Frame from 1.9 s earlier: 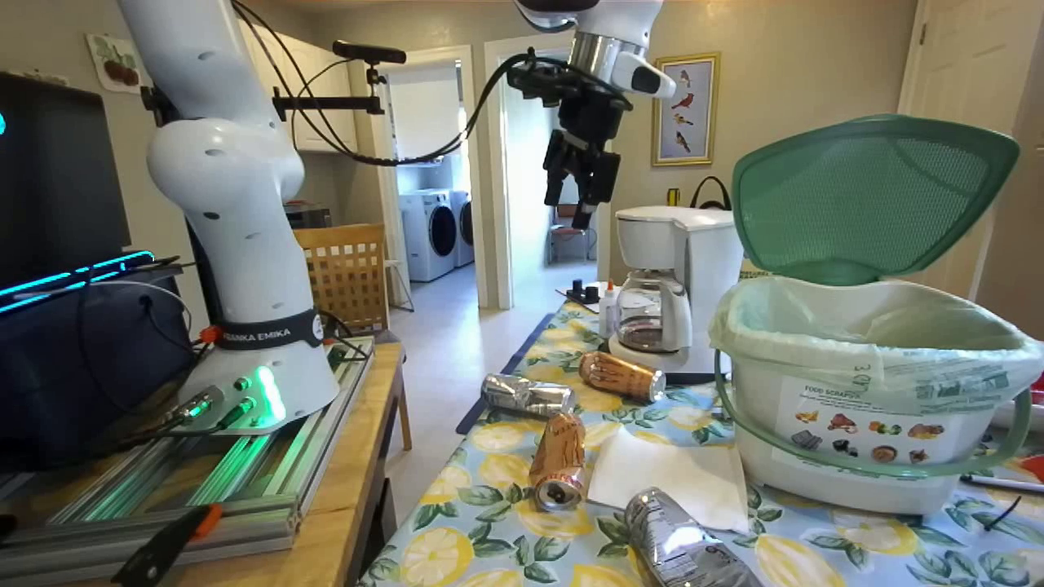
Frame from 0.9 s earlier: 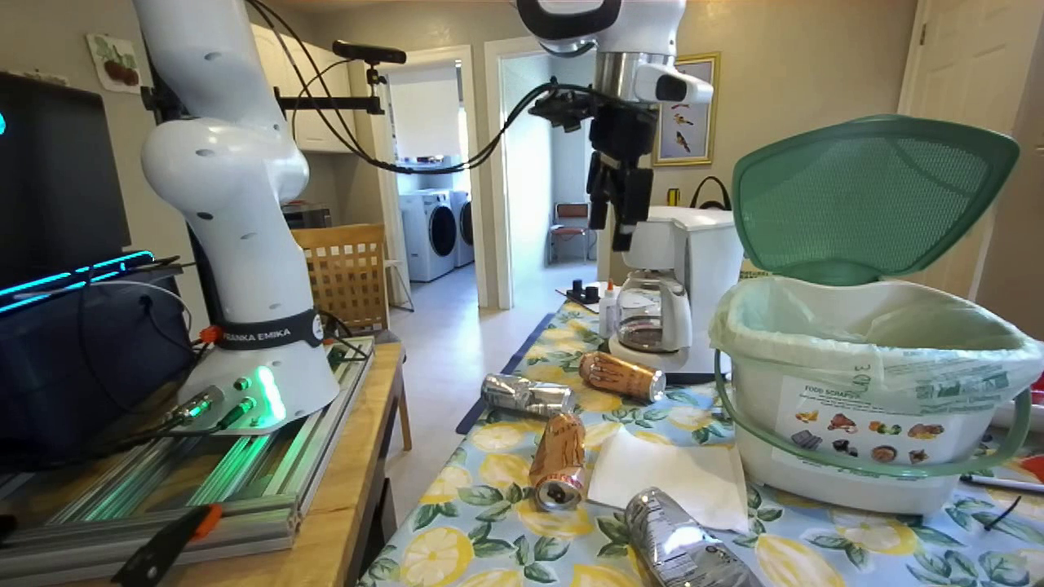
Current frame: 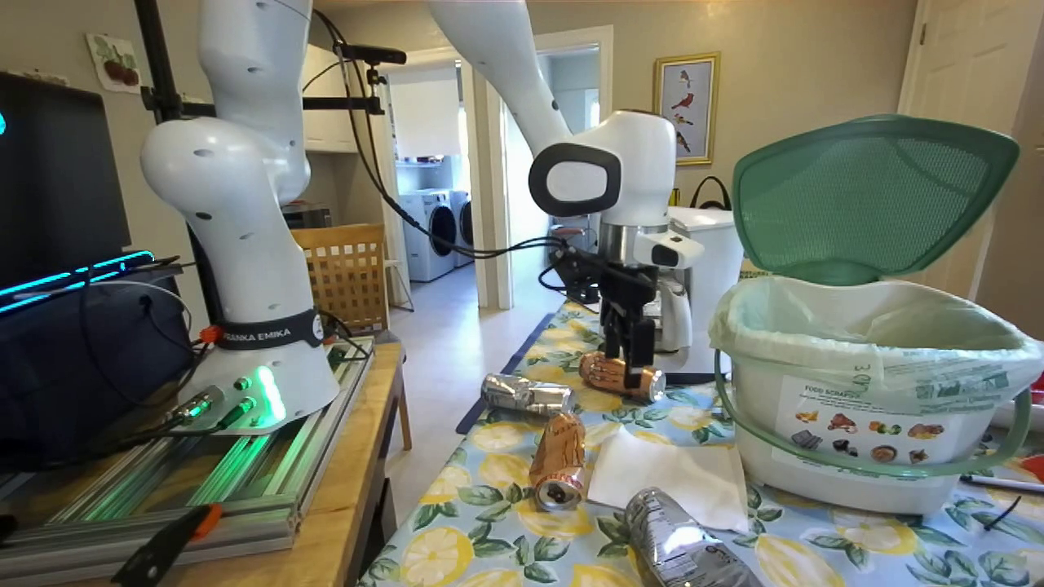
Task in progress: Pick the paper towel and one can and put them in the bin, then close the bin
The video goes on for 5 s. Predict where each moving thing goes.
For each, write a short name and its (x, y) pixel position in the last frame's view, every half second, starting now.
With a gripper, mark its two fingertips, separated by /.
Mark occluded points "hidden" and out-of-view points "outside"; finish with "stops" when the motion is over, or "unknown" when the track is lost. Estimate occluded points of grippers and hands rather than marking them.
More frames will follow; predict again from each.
gripper: (630, 386)/(612, 359) (637, 420)/(620, 391) (641, 441)/(623, 411) (649, 452)/(627, 423) (648, 458)/(633, 438) (647, 455)/(644, 451) (652, 449)/(650, 447) (661, 449)/(647, 432) (657, 451)/(635, 425) (646, 458)/(632, 445) (639, 435)/(639, 434)

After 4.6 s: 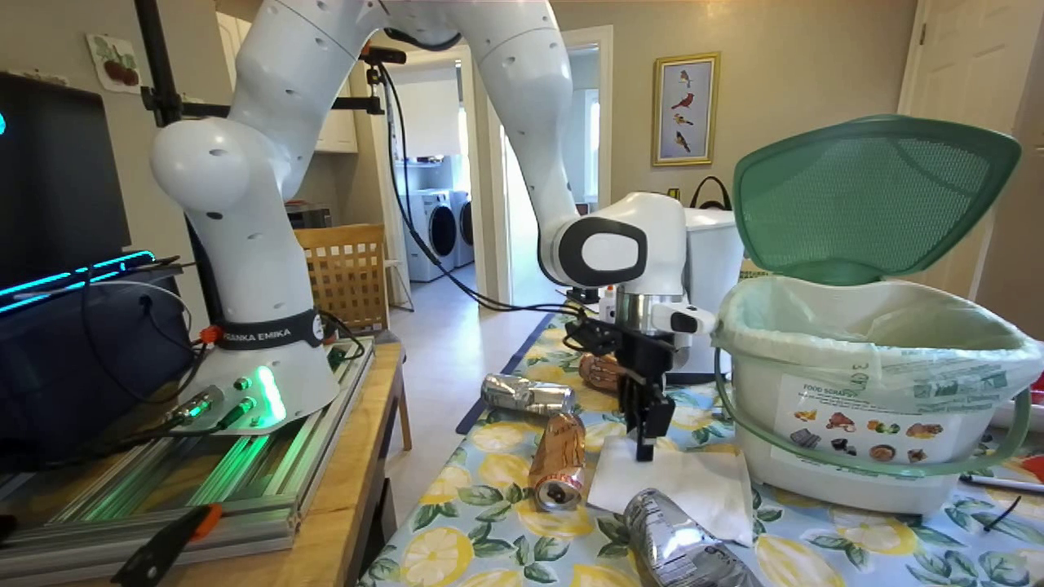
white paper towel: (672, 488) (662, 471) (659, 460) (639, 443) (626, 429) (599, 421) (574, 414) (549, 410) (537, 413) (541, 419) (546, 423)
crushed orange can: (558, 461) (558, 461) (558, 461) (541, 460) stops
gripper: (644, 458)/(634, 447) (640, 428)/(639, 428) (645, 408)/(644, 408) (629, 386)/(629, 386) (634, 370)/(633, 370) (602, 361)/(602, 361) (580, 356)/(580, 356) (561, 350)/(561, 350) (548, 352)/(547, 352) (548, 359)/(548, 359) (557, 362)/(557, 362)

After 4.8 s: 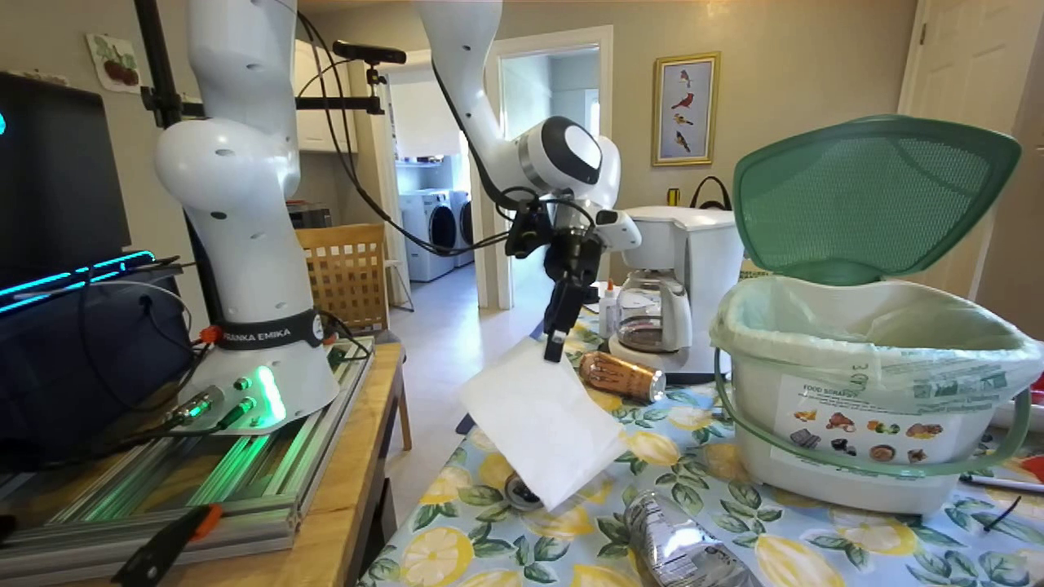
white paper towel: (543, 422) (550, 425) (558, 428) (564, 431) (569, 438) (583, 452) stops
gripper: (554, 359)/(554, 360) (561, 367)/(560, 368) (567, 374)/(566, 374) (571, 377)/(570, 377) (574, 377)/(570, 379) (583, 369)/(566, 378) (594, 360)/(570, 372) (608, 360)/(580, 365) (591, 373)/(563, 368) (577, 379)/(550, 370) (575, 391)/(545, 378)

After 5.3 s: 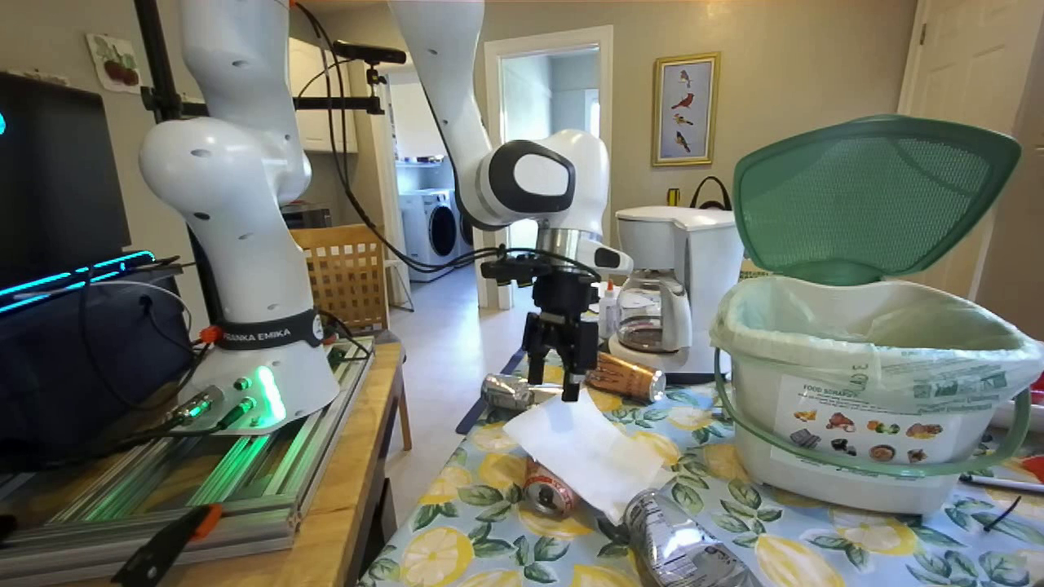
white paper towel: (584, 453) (584, 453) (584, 453) (584, 454) (585, 455) (585, 456) (588, 457) (593, 456) (598, 448) (604, 439) (613, 408)
crushed orange can: (551, 466) (551, 466) (551, 466) (552, 467) (552, 467) (553, 468) (556, 469) (559, 467) (559, 446) (559, 425) (565, 387)
gripper: (570, 399)/(538, 384) (573, 409)/(537, 392) (568, 425)/(531, 405) (566, 437)/(529, 416) (572, 444)/(533, 424) (580, 448)/(540, 428) (585, 451)/(546, 431) (581, 456)/(555, 443) (572, 454)/(568, 452) (584, 444)/(583, 444) (590, 402)/(589, 402)

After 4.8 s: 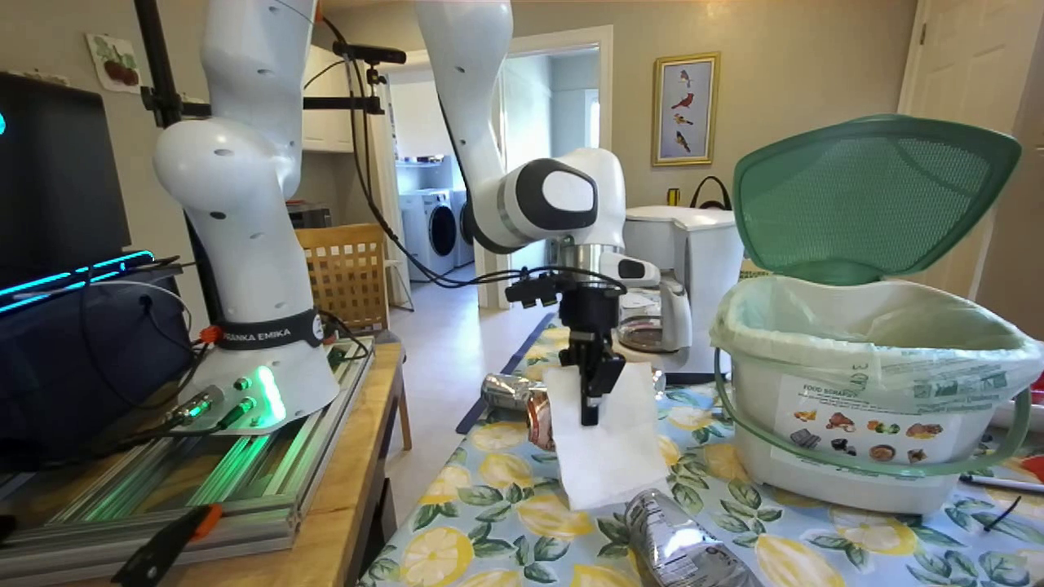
white paper towel: (607, 434) (622, 369) (661, 306) (719, 246) (772, 213) (814, 213) (843, 227) (853, 245) (854, 261) (843, 307) (835, 339)
crushed orange can: (559, 413) (573, 349) (609, 291) (658, 241) (704, 218) (744, 224) (775, 240) (786, 256) (790, 279) hidden hidden
gripper: (590, 422)/(589, 422) (597, 362)/(596, 362) (640, 296)/(639, 296) (695, 240)/(693, 241) (746, 205)/(745, 206) (788, 217)/(786, 218) (818, 230)/(815, 231) (824, 250)/(823, 250) (828, 266)/(826, 265) (843, 268)/(811, 266) (852, 259)/(793, 257)

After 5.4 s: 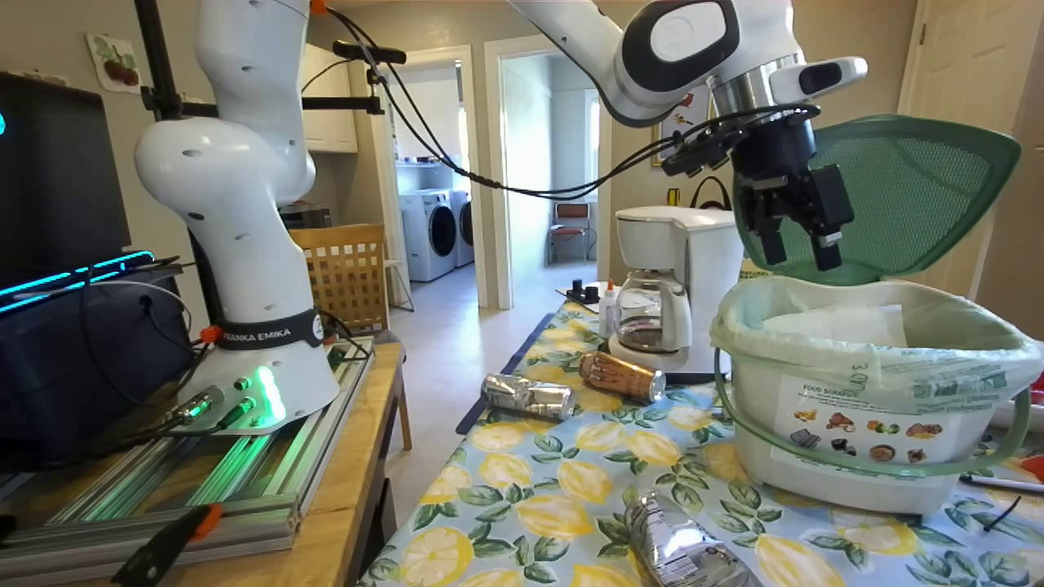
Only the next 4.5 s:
green bin lid: (869, 199) (869, 199) (869, 199) (869, 199) (869, 199) (869, 199) (869, 199) (871, 200) (880, 227) (881, 291)
gripper: (830, 267)/(780, 262) (754, 261)/(720, 259) (692, 244)/(665, 243) (692, 206)/(663, 211) (725, 169)/(691, 180) (759, 138)/(719, 155) (784, 133)/(741, 152) (799, 144)/(753, 162) (804, 143)/(763, 164) (786, 160)/(755, 180)

